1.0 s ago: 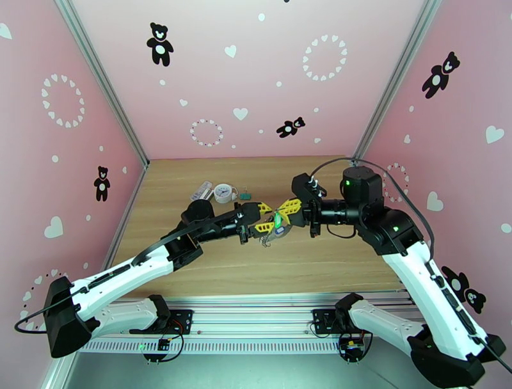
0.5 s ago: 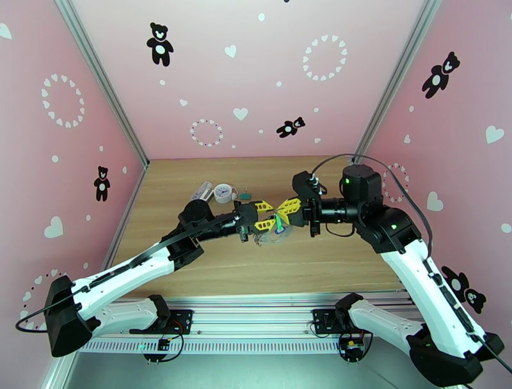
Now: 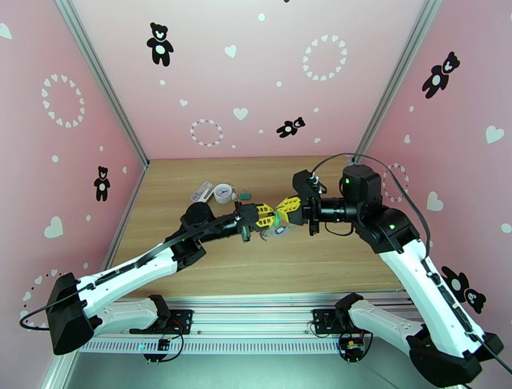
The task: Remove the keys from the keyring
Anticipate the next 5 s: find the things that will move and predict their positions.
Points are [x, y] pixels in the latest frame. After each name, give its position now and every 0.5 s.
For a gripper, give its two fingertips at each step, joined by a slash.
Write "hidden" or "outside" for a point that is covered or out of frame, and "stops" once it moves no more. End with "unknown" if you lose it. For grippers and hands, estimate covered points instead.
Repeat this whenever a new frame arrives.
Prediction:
gray key organizer with metal rings: [274, 228] [275, 227] [278, 227] [278, 229] [274, 227] [264, 224] [249, 231] [234, 238] stops
green key tag: [278, 219] [279, 218] [284, 216] [281, 218] [279, 219] hidden hidden hidden hidden [268, 249] [268, 249]
left gripper: [274, 211]/[275, 217] [276, 211]/[276, 213] [280, 206]/[280, 208] [280, 207]/[280, 209] [274, 203]/[274, 205] [261, 203]/[261, 205] [241, 215]/[242, 217] [221, 227]/[223, 228] [220, 227]/[224, 230] [199, 223]/[216, 222] [165, 216]/[192, 211]
right gripper: [275, 208]/[276, 211] [278, 207]/[278, 210] [281, 207]/[281, 209] [281, 207]/[280, 211] [278, 209]/[278, 212] [276, 217]/[276, 220] [274, 232]/[274, 235] [272, 247]/[272, 251] [268, 246]/[268, 251] [271, 231]/[271, 240] [313, 215]/[316, 224]

